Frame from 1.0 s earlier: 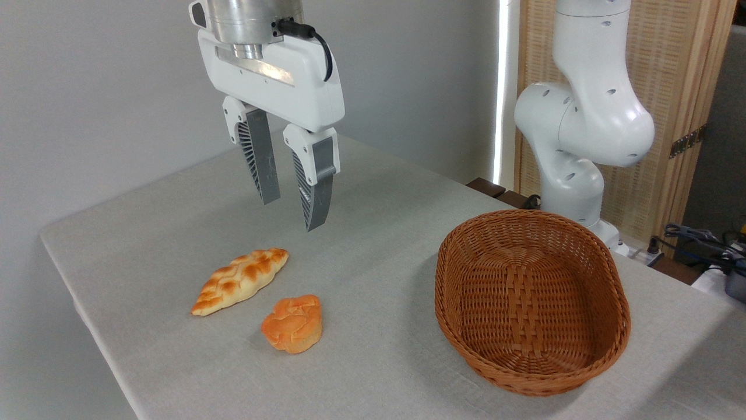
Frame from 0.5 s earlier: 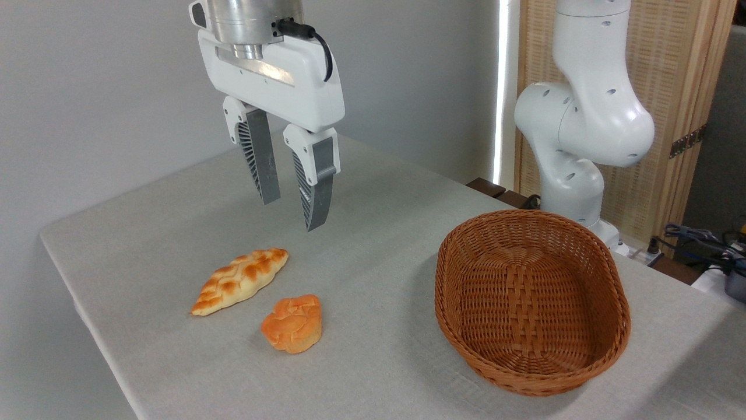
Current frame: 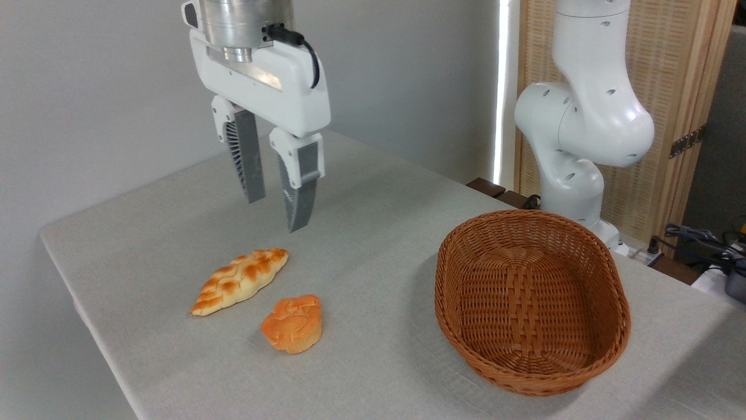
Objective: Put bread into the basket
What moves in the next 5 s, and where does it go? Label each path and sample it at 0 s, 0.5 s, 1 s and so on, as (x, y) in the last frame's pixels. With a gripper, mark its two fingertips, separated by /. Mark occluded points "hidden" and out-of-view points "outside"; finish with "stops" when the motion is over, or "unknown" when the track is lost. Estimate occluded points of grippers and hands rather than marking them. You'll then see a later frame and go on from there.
round orange bread bun: (293, 323) (293, 323) (293, 323) (291, 324) (290, 324) (288, 321) (293, 325) (288, 327) (345, 272) (419, 234) (456, 234)
robot gripper with gray fingers: (256, 201)/(298, 229) (254, 249)/(291, 279) (273, 280)/(309, 310) (278, 295)/(312, 325) (283, 308)/(317, 336) (284, 309)/(316, 337) (293, 315)/(307, 328) (288, 315)/(301, 327) (344, 261)/(355, 271) (417, 223)/(424, 234) (454, 229)/(460, 239)

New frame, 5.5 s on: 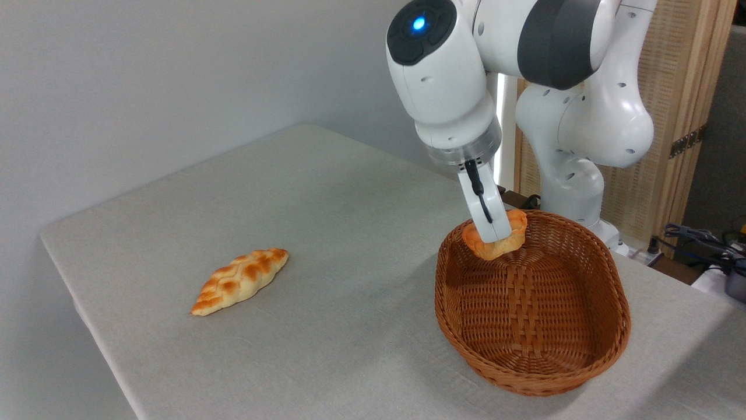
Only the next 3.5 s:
round orange bread bun: (494, 234) (507, 253) (516, 267) stops
robot gripper with gray fingers: (491, 234)/(495, 244) (486, 227)/(495, 248) (463, 210)/(477, 243) (364, 168)/(392, 209) (284, 183)/(325, 215) (279, 194)/(319, 220) (288, 202)/(331, 229) (283, 197)/(325, 224)

